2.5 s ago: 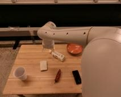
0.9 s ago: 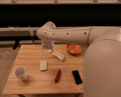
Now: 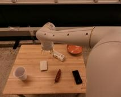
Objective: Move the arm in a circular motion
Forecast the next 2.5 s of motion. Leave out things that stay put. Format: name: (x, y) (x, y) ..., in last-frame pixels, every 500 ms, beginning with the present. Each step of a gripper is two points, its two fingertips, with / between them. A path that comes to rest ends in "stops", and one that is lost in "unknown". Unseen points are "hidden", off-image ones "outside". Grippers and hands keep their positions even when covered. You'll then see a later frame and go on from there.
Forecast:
robot's right gripper: (42, 53)/(54, 53) (40, 53)/(51, 52) (32, 56)/(43, 53) (32, 64)/(43, 60) (36, 70)/(48, 65) (43, 72)/(54, 69)

